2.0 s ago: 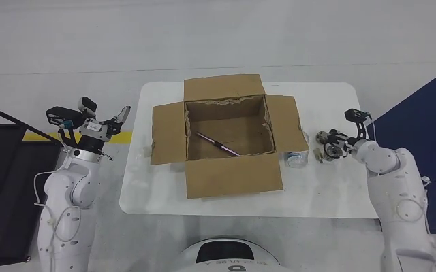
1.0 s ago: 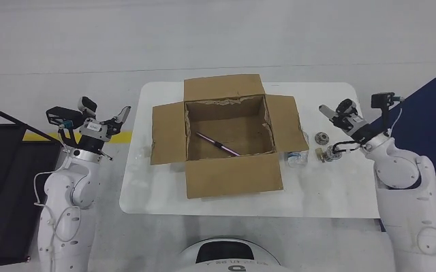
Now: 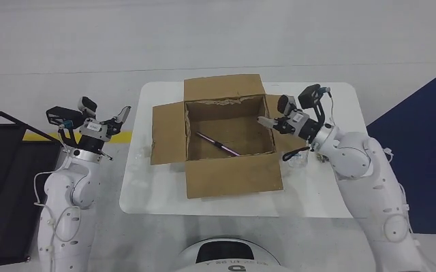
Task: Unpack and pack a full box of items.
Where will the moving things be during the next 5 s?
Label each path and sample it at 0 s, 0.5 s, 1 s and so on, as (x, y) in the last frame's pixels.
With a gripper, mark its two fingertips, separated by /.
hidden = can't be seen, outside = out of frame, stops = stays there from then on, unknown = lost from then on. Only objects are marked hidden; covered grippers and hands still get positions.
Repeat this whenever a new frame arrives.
robot's left gripper: (85, 98)/(130, 108) (106, 75)/(155, 96) (173, 66)/(206, 95) (214, 104)/(222, 143) (215, 107)/(218, 145) (224, 125)/(220, 153) (225, 131)/(218, 161) (222, 140)/(219, 154) (227, 140)/(227, 140) (231, 128)/(225, 153) (231, 141)/(228, 152)

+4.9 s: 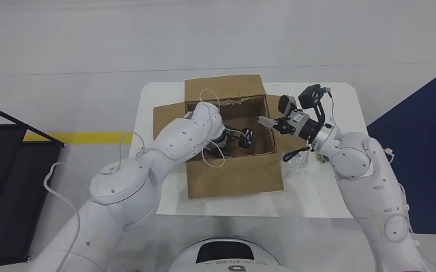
cardboard box: (231, 135) (230, 131) (228, 127) (232, 133) (236, 143) (236, 146) (236, 147) (236, 148) (235, 148) stops
metal rod with black band: (217, 150) (218, 149) (219, 147) (225, 150) (229, 157) (227, 160) (227, 160) (227, 161) stops
robot's left gripper: (231, 138)/(227, 154) (228, 143)/(228, 143) (233, 135)/(233, 135) (240, 145)/(239, 148) (247, 156)/(239, 173) (239, 143)/(226, 176) (239, 141)/(224, 177) (237, 143)/(219, 177) (232, 141)/(218, 176) stops
robot's right gripper: (256, 122)/(279, 100) (256, 122)/(279, 100) (256, 122)/(279, 100) (282, 108)/(305, 92) (307, 109)/(327, 103) stops

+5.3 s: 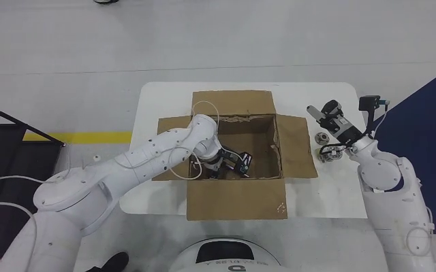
robot's left gripper: (229, 153)/(214, 186) (226, 153)/(215, 182) (223, 163)/(219, 176) (233, 170)/(233, 171) (233, 164)/(233, 165) (238, 161)/(230, 179) (240, 158)/(231, 184) (242, 153)/(230, 186) (237, 162)/(230, 182) (232, 163)/(227, 186) (232, 166)/(232, 167)

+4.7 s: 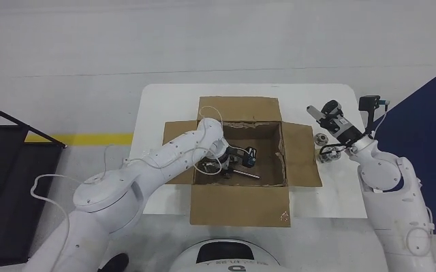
cardboard box: (240, 159) (243, 151) (244, 148) stops
metal rod with black band: (233, 171) (236, 159) (235, 150) (231, 143) (226, 137) (218, 132) (227, 126) (221, 120) (231, 124) (241, 129) (266, 129)
robot's left gripper: (230, 162)/(226, 182) (234, 161)/(234, 162) (237, 154)/(237, 155) (232, 142)/(232, 143) (232, 135)/(232, 136) (221, 131)/(221, 132) (230, 130)/(230, 131) (224, 121)/(224, 121) (240, 130)/(241, 131) (247, 132)/(247, 133) (248, 131)/(248, 131)
robot's right gripper: (307, 109)/(326, 103) (307, 109)/(326, 103) (307, 109)/(326, 103) (307, 109)/(326, 103) (307, 109)/(326, 103) (307, 109)/(326, 103) (288, 102)/(298, 94) (281, 108)/(288, 97) (256, 114)/(261, 106) (244, 112)/(247, 109) (246, 111)/(246, 111)

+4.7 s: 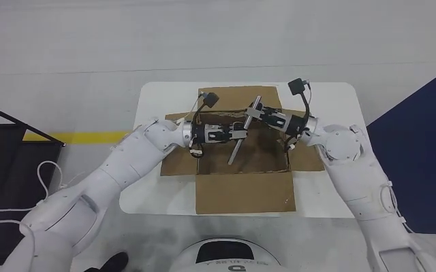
metal rod with black band: (245, 131) (280, 128) (315, 125) (331, 132) (344, 150) (343, 162) (345, 163) (345, 165) (340, 164) (336, 161) (336, 160)
robot's left gripper: (247, 131)/(247, 131) (246, 127)/(247, 132) (217, 112)/(213, 131) (212, 111)/(208, 131) stops
robot's right gripper: (245, 111)/(245, 110) (252, 107)/(252, 107) (328, 104)/(328, 104) (329, 109)/(329, 109) (366, 137)/(365, 137) (355, 149)/(355, 149) (357, 150)/(357, 151) (352, 151)/(352, 152) (351, 149)/(352, 152) (353, 147)/(353, 151) (374, 127)/(364, 134)

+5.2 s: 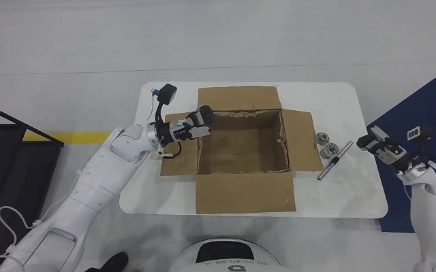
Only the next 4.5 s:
cardboard box: (243, 148) (243, 148) (243, 148) (242, 148) (235, 148) (224, 148) (214, 148) stops
robot's left gripper: (212, 110)/(208, 131) (170, 109)/(170, 131) (158, 118)/(157, 139) stops
robot's right gripper: (375, 127)/(361, 138) (375, 125)/(359, 137) (375, 122)/(360, 135) (320, 135)/(324, 139) (308, 138)/(315, 142) (271, 140)/(282, 143) (256, 142)/(265, 144) (321, 135)/(320, 139) (334, 138)/(333, 142) (342, 142)/(356, 153)

